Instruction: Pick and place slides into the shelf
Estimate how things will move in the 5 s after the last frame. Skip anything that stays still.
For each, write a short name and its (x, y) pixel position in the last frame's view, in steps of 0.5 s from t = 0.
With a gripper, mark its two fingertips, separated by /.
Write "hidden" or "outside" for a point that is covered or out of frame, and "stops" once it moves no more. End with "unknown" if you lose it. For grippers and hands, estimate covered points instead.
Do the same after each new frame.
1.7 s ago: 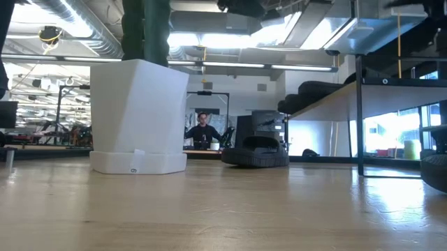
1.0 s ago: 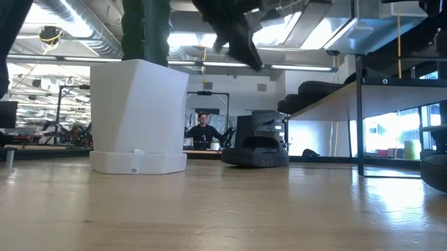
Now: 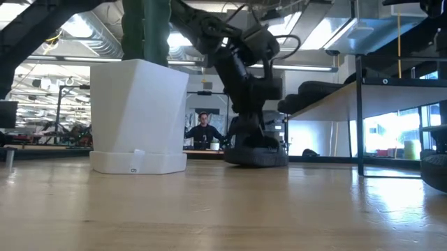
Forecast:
black slide sandal: (256, 153) (256, 153) (256, 151) (253, 131) (249, 82) (268, 31) (292, 9) (298, 9) stops
robot's left gripper: (263, 131)/(261, 140) (260, 139)/(258, 148) (260, 142)/(260, 143) (254, 130)/(254, 131) (251, 78)/(251, 78) (276, 16)/(276, 16) outside/(299, 0) outside outside outside outside
robot's right gripper: outside outside/(390, 4) outside/(390, 4) outside/(390, 4) outside/(390, 4) outside/(390, 4) outside/(390, 4) outside/(391, 5) outside/(369, 10) outside/(347, 12) (340, 5)/(345, 18)

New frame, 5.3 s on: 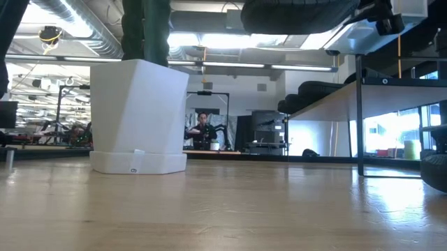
black slide sandal: (300, 8) (300, 9) (302, 10) (315, 13) (349, 21) (376, 38) (387, 63) (394, 64) (392, 63) (392, 64) (389, 65)
robot's left gripper: outside outside outside (297, 3)/(299, 11) outside (261, 13)/(266, 10) stops
robot's right gripper: (340, 7)/(345, 20) (337, 8)/(342, 20) (339, 12)/(339, 14) (345, 5)/(345, 8) (388, 8)/(389, 10) (428, 38)/(430, 40) (442, 64)/(444, 66) outside outside outside outside

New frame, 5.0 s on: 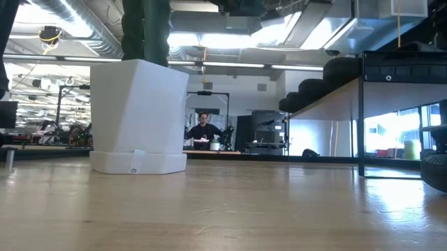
robot's right gripper: outside outside (428, 67)/(418, 69) (434, 65)/(421, 64) (442, 59)/(432, 57) outside/(439, 54) outside outside outside outside outside

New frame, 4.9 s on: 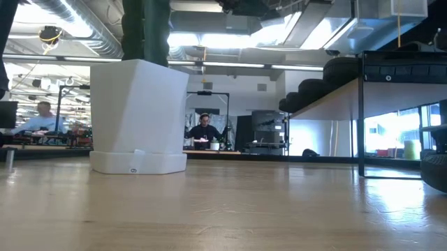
robot's left gripper: (265, 15)/(269, 12) (268, 10)/(273, 6) (269, 9)/(273, 5) (269, 9)/(273, 5) (269, 9)/(273, 5) (269, 9)/(273, 5) (269, 9)/(273, 5) (269, 10)/(273, 6) (272, 6)/(275, 1) outside outside
robot's right gripper: outside outside outside/(446, 76) outside outside outside outside (442, 20)/(439, 29) outside outside outside

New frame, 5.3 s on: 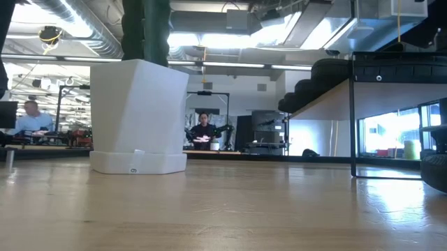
robot's left gripper: outside outside outside outside outside outside outside outside outside outside (316, 8)/outside
robot's right gripper: outside outside outside outside outside outside outside/(376, 2) outside/(376, 4) (373, 4)/(375, 14) outside outside

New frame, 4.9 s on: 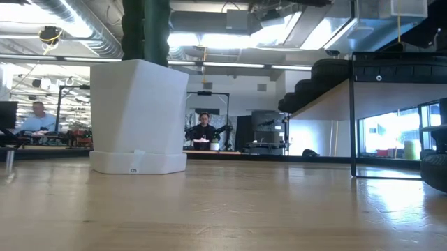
robot's left gripper: (314, 4)/outside (320, 24)/outside (326, 20)/outside (329, 20)/outside (335, 20)/outside (334, 27)/outside (334, 31)/(381, 5) (334, 34)/(379, 11) (334, 34)/(379, 11) (334, 34)/(379, 11) (365, 12)/outside

